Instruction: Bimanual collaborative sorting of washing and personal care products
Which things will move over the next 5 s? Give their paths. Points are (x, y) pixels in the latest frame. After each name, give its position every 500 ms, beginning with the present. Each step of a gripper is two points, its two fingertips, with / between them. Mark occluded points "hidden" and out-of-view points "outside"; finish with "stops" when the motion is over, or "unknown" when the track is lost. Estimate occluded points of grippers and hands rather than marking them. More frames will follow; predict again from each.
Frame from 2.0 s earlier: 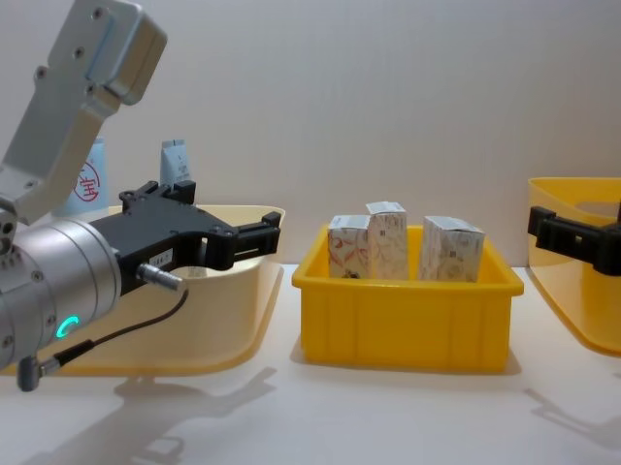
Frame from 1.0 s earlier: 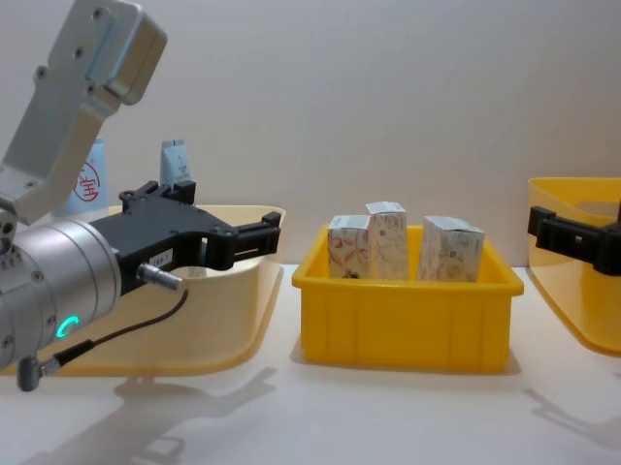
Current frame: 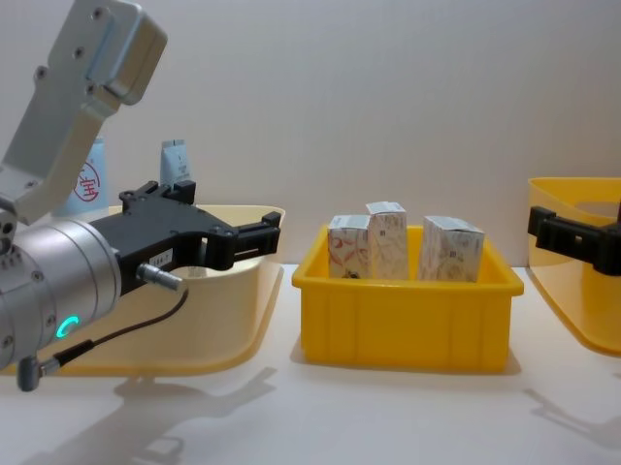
left gripper: (274, 224)/(186, 191) (274, 224)/(186, 191) (274, 224)/(186, 191) (274, 224)/(186, 191) (274, 224)/(186, 191) (274, 224)/(186, 191) (266, 221)/(179, 191) (251, 215)/(165, 191) (238, 212)/(153, 196) (229, 214)/(146, 204) (219, 216)/(138, 211)

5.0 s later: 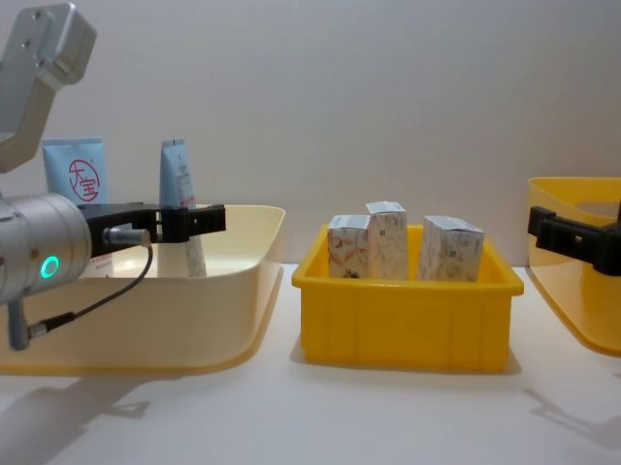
blue and white cleanser tube: (181, 231) (181, 231) (181, 231) (178, 231) (175, 227) (174, 181) (184, 112) (234, 68) (322, 78) (380, 95) (400, 104)
left gripper: (219, 216)/(138, 211) (219, 222)/(140, 216) (218, 232)/(139, 225) (205, 234)/(151, 230) (199, 229)/(157, 226) (195, 178)/(157, 178) (207, 106)/(166, 109) (258, 62)/(213, 67) (348, 72)/(302, 77) (410, 90)/(360, 95) (432, 99)/(379, 103)
right gripper: (536, 220)/(619, 203) (536, 220)/(619, 203) (536, 220)/(619, 203) (536, 220)/(619, 203) (536, 220)/(619, 203) (536, 220)/(619, 203) (536, 220)/(619, 203) (536, 220)/(619, 203) (536, 220)/(619, 203) (536, 219)/(619, 203) (532, 206)/(616, 196)

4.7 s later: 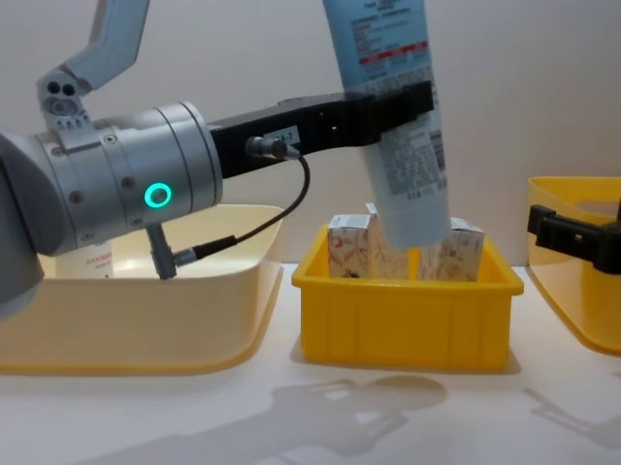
blue and white cleanser tube: (394, 101) (405, 106) (408, 107) (408, 107) (408, 107) (408, 107) (408, 108) (408, 109) (409, 111) (412, 114) (428, 114)
left gripper: (425, 96)/(374, 101) (437, 101)/(383, 105) (440, 102)/(386, 107) (441, 102)/(387, 107) (441, 102)/(387, 107) (441, 102)/(387, 107) (443, 101)/(387, 106) (446, 101)/(386, 106) (454, 101)/(386, 105) (469, 101)/(385, 102) (471, 101)/(385, 102)
right gripper: (536, 219)/(619, 203) (529, 198)/(612, 191) (528, 180)/(598, 174) (506, 182)/(569, 171) (451, 186)/(519, 166) (396, 189)/(470, 162) (371, 191)/(438, 165) (353, 194)/(410, 171) (343, 194)/(391, 174) (345, 194)/(390, 174) (364, 190)/(409, 172)

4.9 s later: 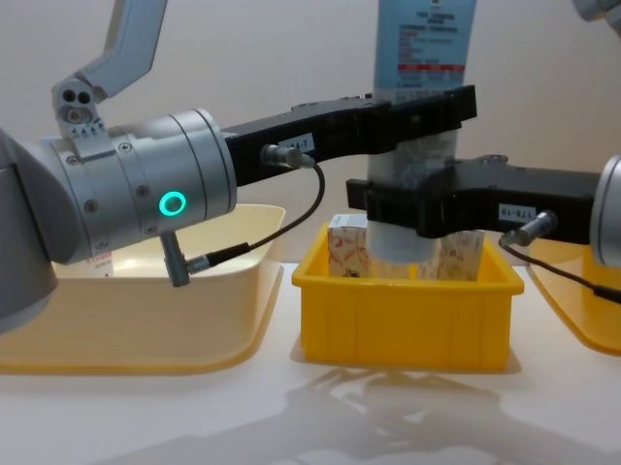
blue and white cleanser tube: (417, 116) (472, 106) (559, 68) (611, 43) hidden hidden hidden hidden hidden hidden hidden
right gripper: (353, 193)/(398, 174) (409, 178)/(453, 164) (497, 138)/(542, 125) (552, 111)/(597, 100) outside outside outside outside outside outside (612, 115)/(619, 107)

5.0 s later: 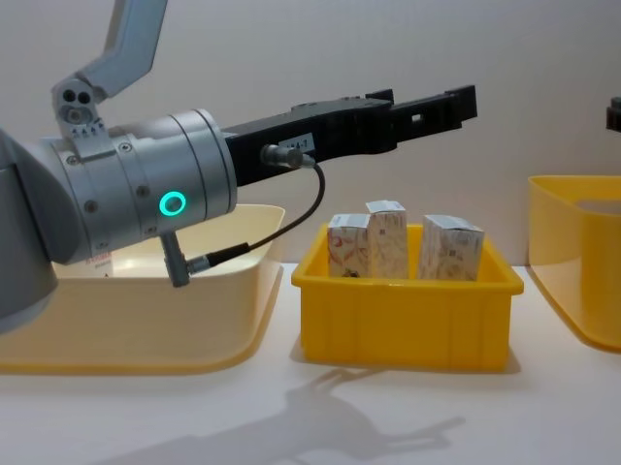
left gripper: (471, 101)/(385, 102) (432, 141)/(348, 133) (367, 189)/(284, 170) (307, 212)/(222, 183) (277, 223)/(191, 190) stops
right gripper: (612, 115)/(619, 107) (603, 137)/(619, 126) (578, 172)/(619, 159) (549, 205)/(619, 189) (536, 219)/(619, 203) (517, 220)/(602, 204) (488, 219)/(570, 205) (459, 219)/(539, 207) (438, 225)/(517, 214) (423, 236)/(502, 225) (408, 247)/(487, 235)

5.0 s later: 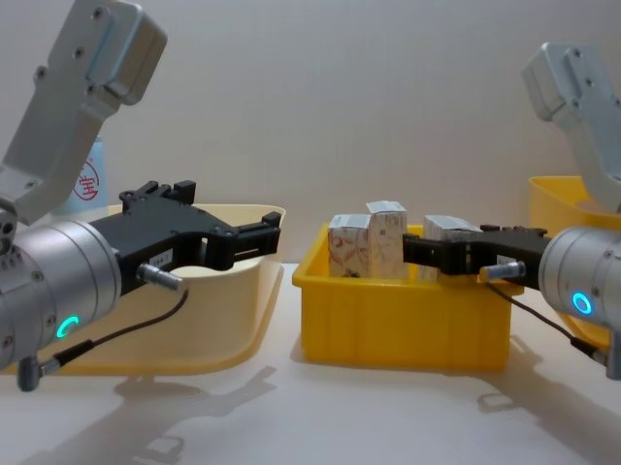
white patterned carton: (449, 276) (447, 276) (443, 274) (443, 231) (472, 144) (557, 62) (619, 70) (619, 128) (619, 165) hidden hidden
right gripper: (408, 247)/(487, 235) (423, 245)/(475, 238) (429, 244)/(470, 238) (431, 201)/(472, 197) (460, 118)/(501, 114) (548, 36)/(589, 33) outside outside (619, 147)/(619, 145) (613, 156)/(619, 152) (598, 170)/(619, 163)

